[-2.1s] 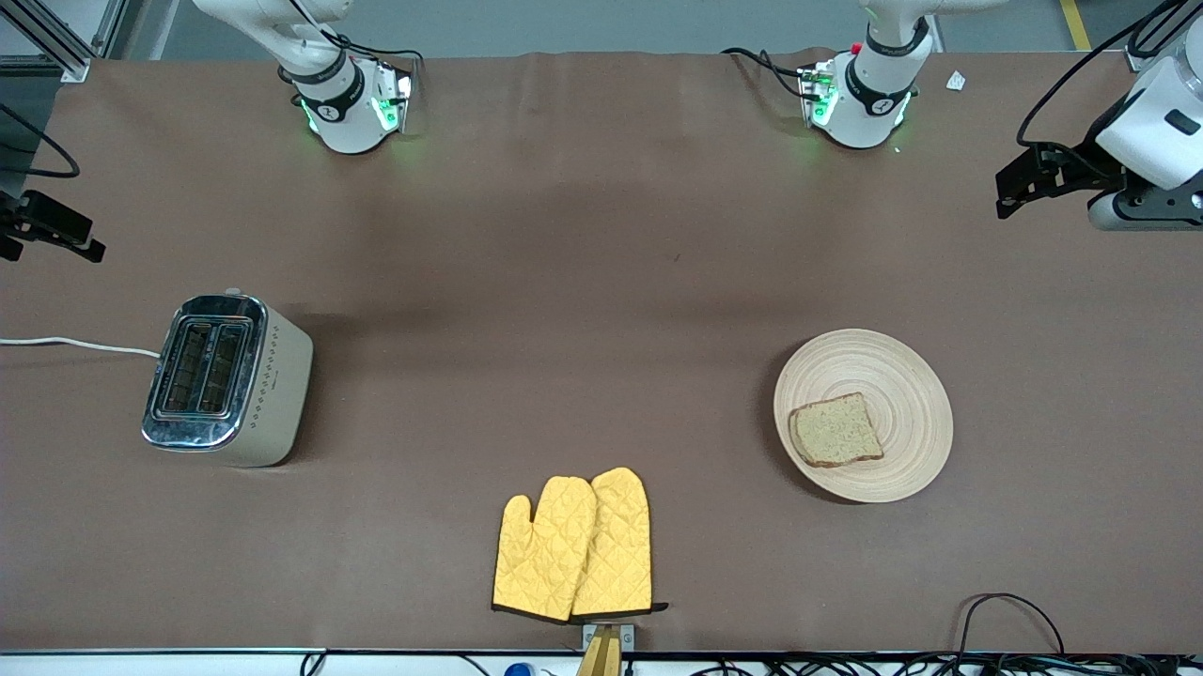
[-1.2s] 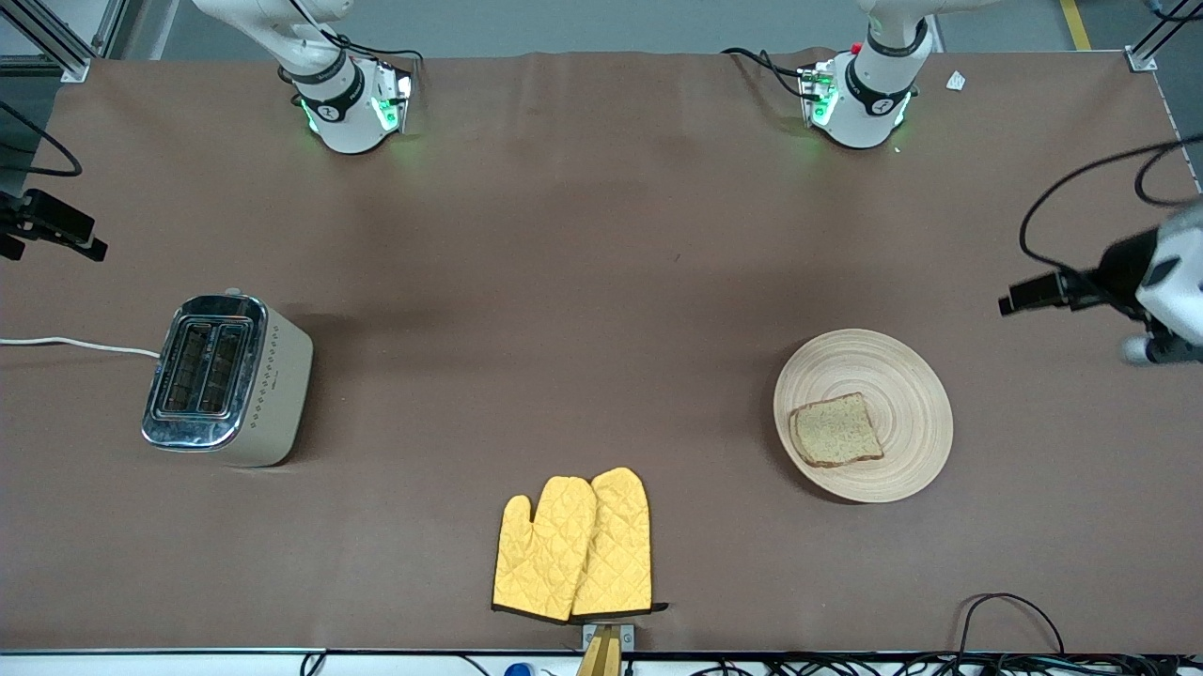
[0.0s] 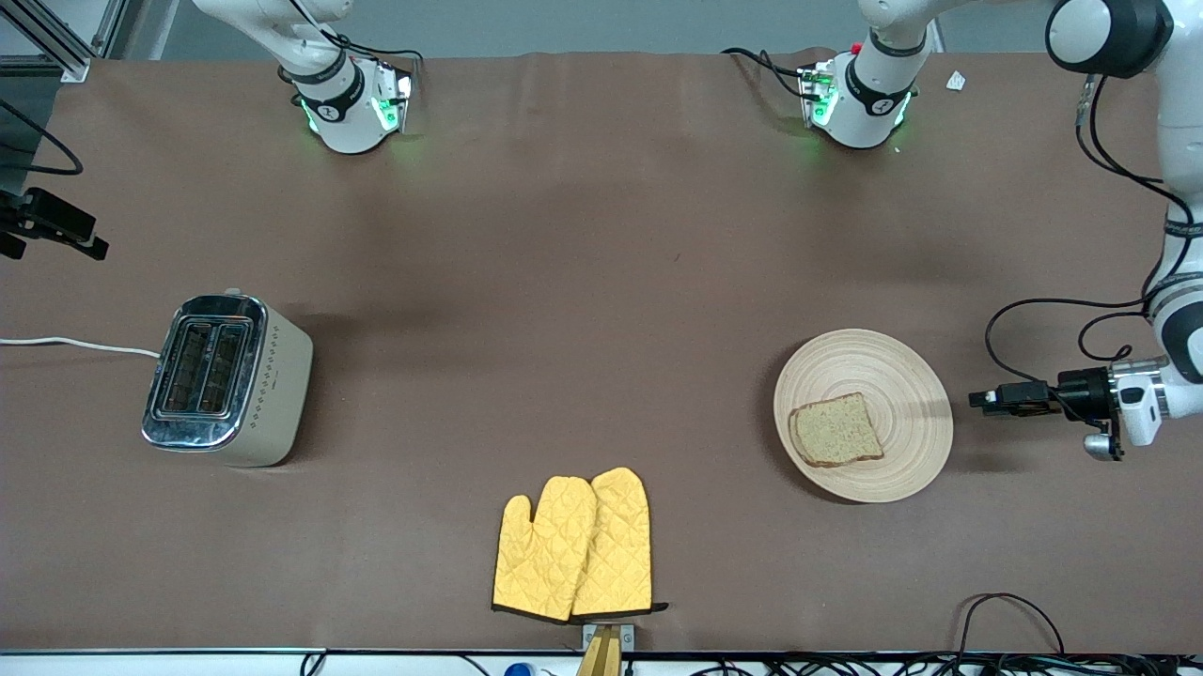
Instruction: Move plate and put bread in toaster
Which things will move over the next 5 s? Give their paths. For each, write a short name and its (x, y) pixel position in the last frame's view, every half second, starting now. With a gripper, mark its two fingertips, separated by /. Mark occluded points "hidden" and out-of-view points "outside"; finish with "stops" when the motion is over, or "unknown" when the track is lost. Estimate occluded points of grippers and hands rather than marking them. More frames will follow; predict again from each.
round wooden plate: (863, 415) (863, 415) (862, 415) (846, 414) (774, 403) (680, 371) (612, 355) (575, 352) stops
slice of bread: (835, 430) (835, 430) (833, 430) (815, 429) (740, 414) (644, 379) (578, 363) (542, 361) stops
robot's left gripper: (971, 402)/(983, 410) (939, 408)/(944, 413) (933, 409)/(934, 411) (929, 413)/(929, 414) (858, 416)/(859, 418) (749, 390)/(750, 393) (676, 374)/(678, 376) (642, 365)/(644, 366) (641, 366)/(648, 371) (697, 395)/(724, 402) (820, 404)/(853, 409)
robot's right gripper: (24, 251)/(102, 253) (25, 251)/(102, 252) (25, 252)/(103, 252) (26, 252)/(103, 252) (27, 252)/(103, 252) (27, 251)/(103, 252) (25, 255)/(103, 255) (26, 255)/(103, 255) (20, 256)/(99, 256) (42, 274)/(119, 270) (190, 326)/(258, 322)

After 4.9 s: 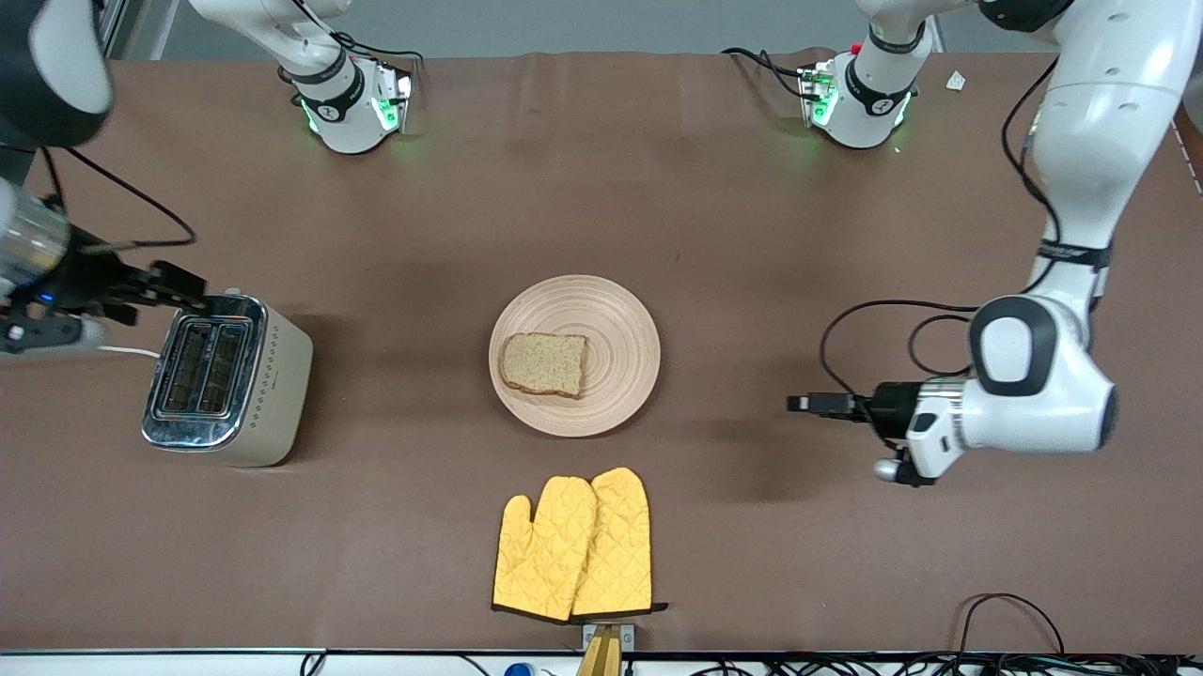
robot's left gripper: (789, 403)/(819, 409) (882, 390)/(927, 392) (973, 319)/(1043, 323) (1037, 283)/(1122, 282) (1053, 274)/(1141, 272) (1037, 223)/(1121, 222) (1016, 203)/(1098, 200) (996, 195)/(1078, 194) stops
robot's right gripper: (140, 318)/(210, 311) (322, 346)/(384, 348) (440, 366)/(496, 364) (471, 373)/(520, 372) (487, 372)/(523, 371) (488, 370)/(524, 370) (497, 365)/(534, 363) (496, 365)/(533, 364) (503, 366)/(540, 364) (515, 366)/(537, 365) (523, 364)/(526, 364)

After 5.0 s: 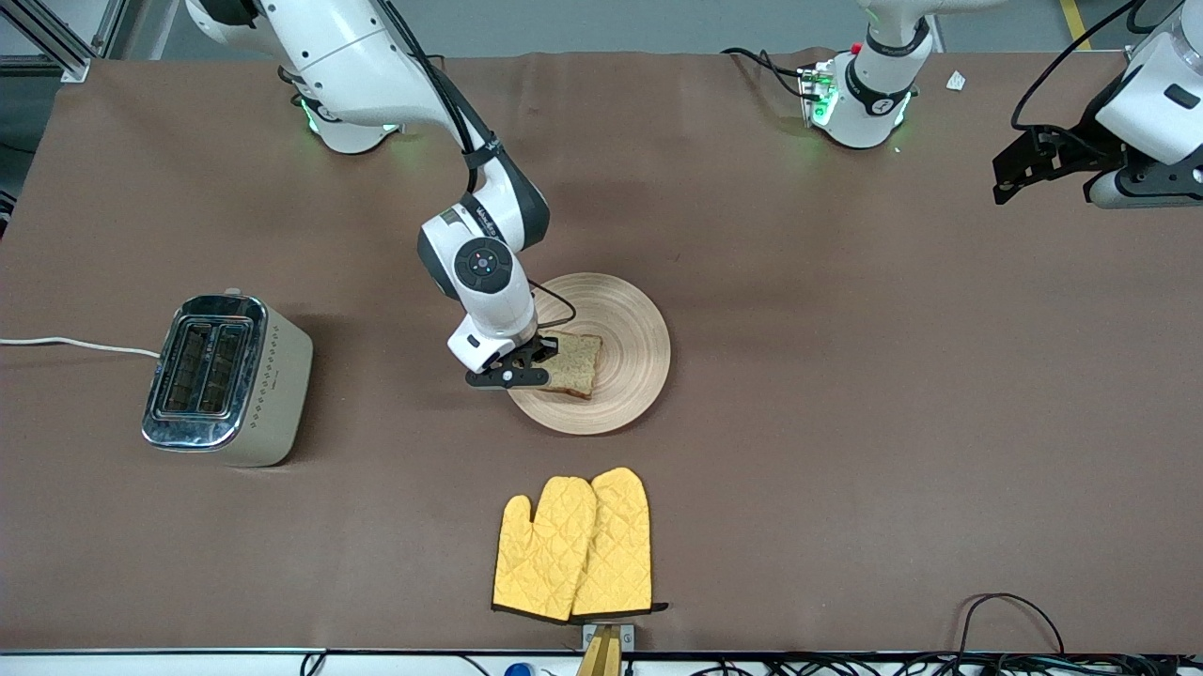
slice of bread: (562, 364) (524, 359) (384, 352) (253, 323) (186, 320) (176, 333) (173, 347) hidden (209, 374) stops
robot's right gripper: (523, 364)/(526, 364) (483, 347)/(486, 347) (337, 335)/(341, 335) (226, 325)/(230, 325) (157, 334)/(161, 334) (145, 349)/(149, 349) (144, 361)/(148, 361) (162, 370)/(185, 371) (142, 358)/(216, 368) (95, 332)/(166, 343) (38, 279)/(113, 289)

